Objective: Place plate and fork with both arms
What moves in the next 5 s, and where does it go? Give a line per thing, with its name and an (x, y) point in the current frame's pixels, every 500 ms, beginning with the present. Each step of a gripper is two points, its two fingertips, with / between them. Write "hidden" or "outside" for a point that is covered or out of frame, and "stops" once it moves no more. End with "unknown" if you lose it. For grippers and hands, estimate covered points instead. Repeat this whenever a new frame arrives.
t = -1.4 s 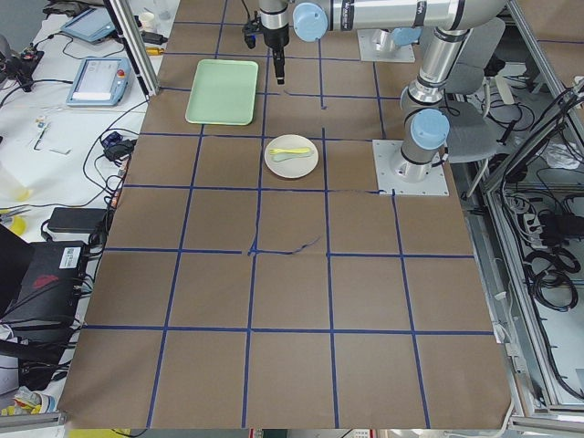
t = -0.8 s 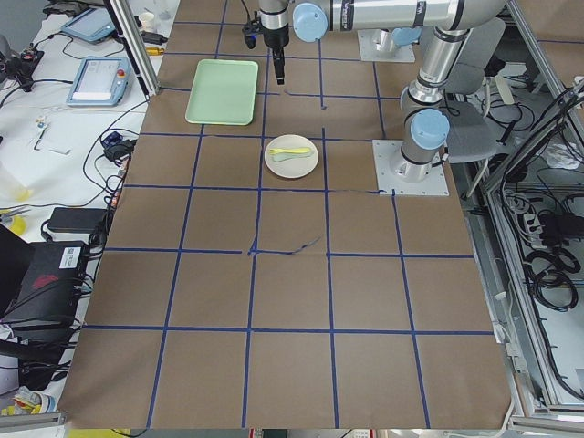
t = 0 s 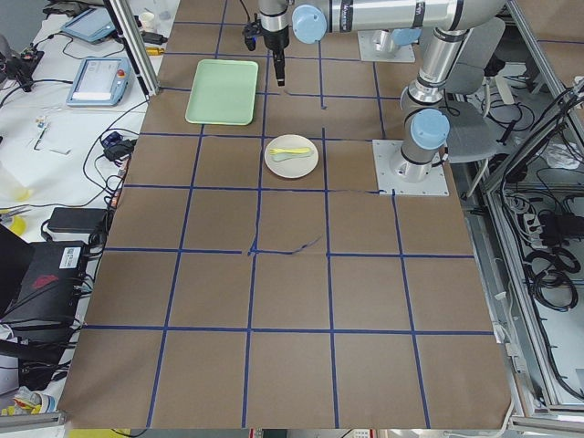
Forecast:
robot's left gripper: (281, 86)/(280, 69) (281, 83)/(279, 65) (282, 81)/(280, 63) (282, 83)/(280, 65) (282, 85)/(281, 68) (283, 94)/(281, 76) (284, 122)/(280, 102) (290, 160)/(287, 139) (298, 178)/(294, 158) (301, 183)/(297, 164) (301, 182)/(299, 171)
robot's right gripper: (284, 8)/outside (284, 8)/outside (285, 8)/outside (286, 9)/outside (286, 10)/outside (286, 11)/outside (285, 14)/(284, 1) (285, 17)/(283, 4) (285, 20)/(283, 7) stops

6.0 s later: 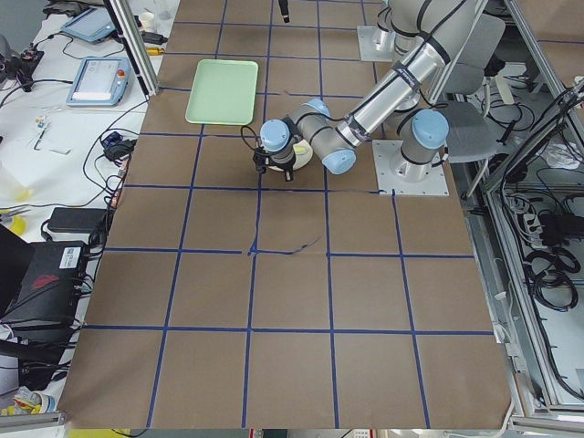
round white plate: (287, 151) hidden hidden hidden hidden (228, 86) stops
yellow plastic fork: (286, 147) hidden hidden hidden hidden hidden hidden hidden hidden (229, 83) (229, 83)
pale green spoon: (287, 151) hidden hidden hidden hidden hidden hidden hidden hidden (230, 88) (230, 88)
robot's left gripper: (291, 173)/(291, 171) (283, 161)/(283, 159) (256, 126)/(256, 124) (238, 105)/(238, 103) (228, 100)/(228, 99) (229, 102)/(229, 101) (229, 103)/(229, 101) (221, 109)/(223, 91) (238, 114)/(241, 96) (268, 101)/(271, 85) (277, 112)/(279, 95)
robot's right gripper: (287, 23)/(285, 10) (286, 22)/(285, 9) (285, 21)/(284, 8) (286, 21)/(284, 7) (286, 21)/(284, 7) (286, 21)/(284, 7) (286, 21)/(284, 7) (281, 20)/(279, 6) (270, 24)/(270, 11) (256, 35)/(257, 23) (238, 56)/(241, 46)

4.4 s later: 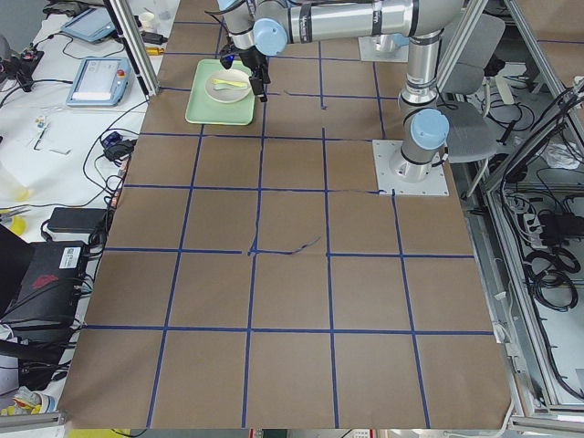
yellow plastic fork: (229, 83) (229, 83) (229, 83) (229, 83) (229, 83) (229, 83) (229, 83) (229, 79) (228, 69) (226, 58) (228, 59)
robot's left gripper: (266, 102)/(268, 85) (276, 110)/(279, 93) (279, 117)/(281, 100) (279, 119)/(281, 103) (278, 123)/(280, 106) stops
robot's right gripper: (258, 34)/(259, 21) (241, 54)/(244, 43) (230, 68)/(233, 60) (229, 79)/(232, 72) (229, 83)/(232, 77) (230, 85)/(233, 78) (231, 85)/(233, 79) (231, 85)/(233, 79) (233, 81)/(234, 80) (230, 63)/(231, 62) (232, 58)/(232, 57)

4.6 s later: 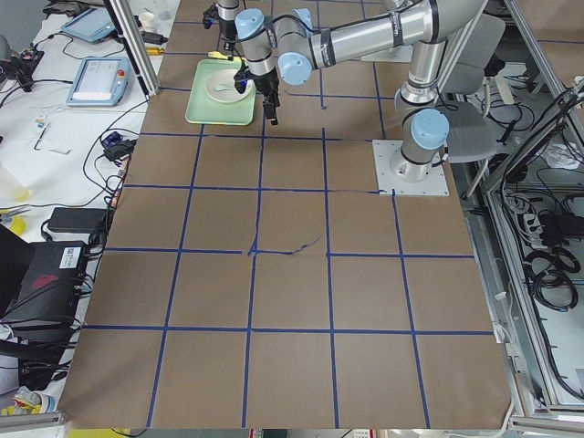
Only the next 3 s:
robot's left gripper: (276, 125)/(277, 108) (276, 125)/(278, 108) (277, 125)/(278, 108) (277, 124)/(278, 108) (276, 123)/(277, 106) (277, 110)/(278, 93) (281, 93)/(281, 76)
robot's right gripper: (230, 60)/(231, 59) (233, 59)/(233, 58) (236, 63)/(236, 62) (234, 68)/(234, 67) (234, 63)/(235, 56) (250, 32)/(250, 20) (272, 3)/outside

